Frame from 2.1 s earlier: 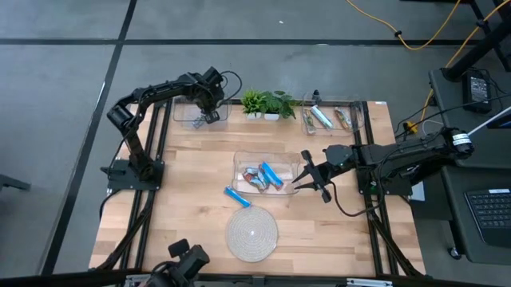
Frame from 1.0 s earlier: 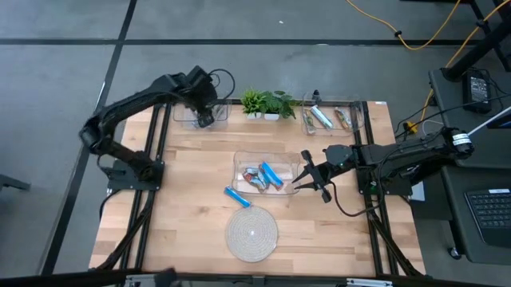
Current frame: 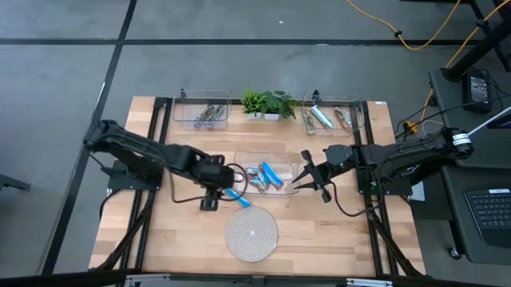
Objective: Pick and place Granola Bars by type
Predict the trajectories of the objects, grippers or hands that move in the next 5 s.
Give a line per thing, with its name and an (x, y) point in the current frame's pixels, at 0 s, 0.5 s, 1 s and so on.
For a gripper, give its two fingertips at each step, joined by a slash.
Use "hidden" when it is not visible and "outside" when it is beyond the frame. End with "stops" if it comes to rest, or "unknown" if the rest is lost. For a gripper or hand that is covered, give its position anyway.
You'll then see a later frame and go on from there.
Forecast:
blue wrapped granola bar: (237, 197) (237, 197) (237, 197) (237, 197) (238, 197) (238, 196) (236, 190) (233, 184) (248, 165) (261, 162) (267, 166)
robot's left gripper: (225, 185)/(224, 194) (225, 181)/(223, 195) (220, 180)/(220, 194) (224, 181)/(225, 194) (230, 186)/(229, 199) (231, 188)/(231, 196) (230, 203)/(230, 203) (222, 191)/(222, 192) (233, 165)/(233, 165) (247, 152)/(247, 153) (257, 166)/(257, 167)

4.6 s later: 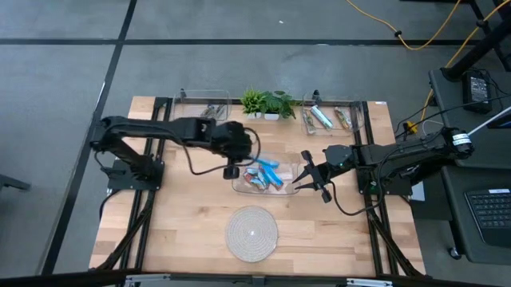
robot's left gripper: (249, 157)/(249, 157) (259, 166)/(259, 166) (260, 163)/(260, 164) (258, 158)/(256, 165) (244, 149)/(242, 157) (216, 163)/(216, 164) (210, 161)/(210, 161) stops
robot's right gripper: (295, 189)/(292, 184) (295, 189)/(293, 184) (295, 188)/(293, 183) (294, 187)/(292, 182) (291, 168)/(290, 163) (318, 160)/(318, 159) (320, 163)/(320, 163) (320, 163)/(320, 163) (319, 164)/(319, 164) (319, 166)/(319, 166) (321, 173)/(321, 173)

